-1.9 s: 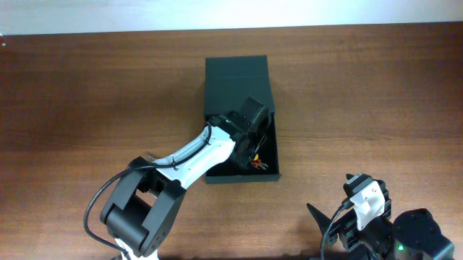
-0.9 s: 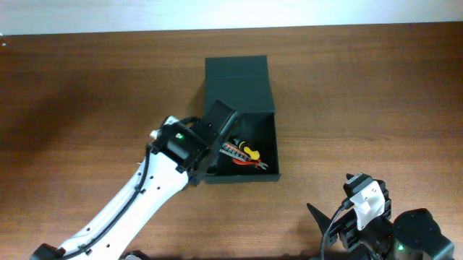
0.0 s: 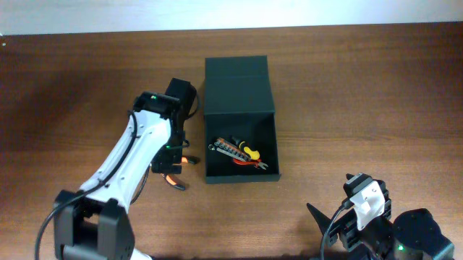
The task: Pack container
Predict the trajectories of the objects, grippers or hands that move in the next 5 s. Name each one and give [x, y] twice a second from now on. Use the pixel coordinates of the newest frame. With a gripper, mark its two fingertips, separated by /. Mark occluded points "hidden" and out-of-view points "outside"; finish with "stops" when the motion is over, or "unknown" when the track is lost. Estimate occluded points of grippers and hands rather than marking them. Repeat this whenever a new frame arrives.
orange and black long-nose pliers: [170, 168] [170, 168] [170, 168] [170, 169] [169, 166] hidden hidden hidden [235, 146] [241, 150] [238, 149]
robot's left gripper: [167, 173]/[169, 138] [179, 178]/[180, 146] [180, 176]/[181, 153] [183, 170]/[184, 160] [184, 164]/[184, 162] [178, 141]/[179, 137] [240, 114]/[241, 111] [251, 132]/[252, 129] [250, 138]/[251, 134] [256, 144]/[257, 140] [255, 158]/[264, 127]

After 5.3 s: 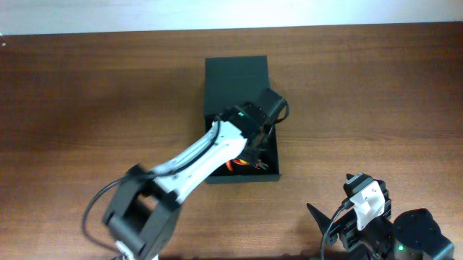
dark green box with hinged lid: [241, 119] [241, 119] [241, 119] [241, 119] [241, 119] [241, 119] [241, 119] [241, 119] [241, 119] [240, 114] [239, 104]
orange and black long-nose pliers: [234, 148] [234, 148] [234, 148] [234, 148] [234, 148] [234, 148] [234, 148] [234, 148] [235, 147] [234, 142] [234, 137]
orange socket rail: hidden hidden [233, 149] [233, 149] [233, 149] [233, 149] [233, 149] [233, 149] [233, 148] [233, 143] [233, 139]
yellow and black stubby screwdriver: [243, 150] [243, 150] [243, 149] [243, 149] [243, 149] [243, 149] [243, 149] [243, 149] [244, 149] [243, 144] [243, 139]
small red-handled cutters: [250, 162] [250, 162] [250, 162] [250, 162] [250, 162] [250, 162] [250, 162] [250, 162] [250, 161] [250, 156] [251, 150]
silver wrench: hidden hidden [226, 152] [226, 152] [226, 152] [226, 152] [226, 152] [226, 152] [227, 152] [226, 147] [227, 143]
robot's left gripper: [251, 151]/[265, 120] [205, 146]/[243, 129] [177, 168]/[220, 158] [176, 165]/[220, 162] [169, 126]/[204, 113] [163, 89]/[163, 89] [179, 100]/[179, 100] [195, 114]/[195, 114] [210, 111]/[210, 111] [210, 98]/[210, 98] [208, 89]/[208, 89]
robot's right gripper: [309, 205]/[344, 177] [309, 205]/[344, 177] [309, 205]/[344, 178] [307, 195]/[343, 167] [291, 134]/[332, 115] [317, 80]/[317, 80] [304, 93]/[304, 93] [288, 105]/[288, 105] [269, 108]/[269, 108] [267, 97]/[267, 97] [264, 83]/[264, 83]

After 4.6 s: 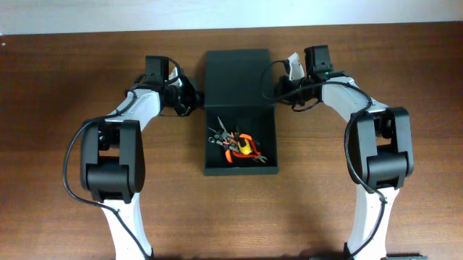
dark green box with hinged lid: [240, 113] [239, 100] [238, 97] [239, 103] [241, 118] [243, 134] stops
robot's left gripper: [209, 97]/[209, 97] [207, 87]/[207, 87] [203, 76]/[203, 76] [209, 72]/[209, 72] [211, 77]/[211, 77] [206, 86]/[206, 86] [195, 97]/[203, 92] [180, 104]/[208, 88] [168, 97]/[206, 90] [149, 120]/[198, 123] [142, 183]/[186, 186]
robot's right gripper: [266, 93]/[266, 93] [264, 82]/[264, 82] [266, 79]/[266, 79] [267, 65]/[267, 65] [270, 70]/[270, 70] [281, 89]/[281, 89] [282, 98]/[296, 94] [281, 107]/[308, 105] [315, 133]/[350, 115] [335, 207]/[377, 176] [332, 240]/[372, 209]

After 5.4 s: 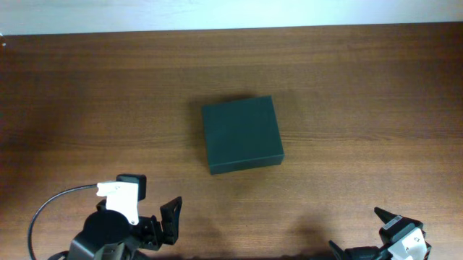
robot's left gripper: [138, 195]/[180, 199] [133, 192]/[176, 195] [87, 181]/[132, 164] [84, 189]/[125, 171] [112, 195]/[150, 186] [127, 195]/[164, 191] stops
robot's right gripper: [332, 240]/[372, 209] [332, 240]/[372, 209] [331, 240]/[372, 209] [331, 240]/[372, 209] [331, 240]/[372, 209] [331, 240]/[372, 209] [331, 240]/[372, 209] [331, 240]/[372, 209] [334, 210]/[377, 186] [317, 196]/[352, 179] [319, 195]/[354, 185]

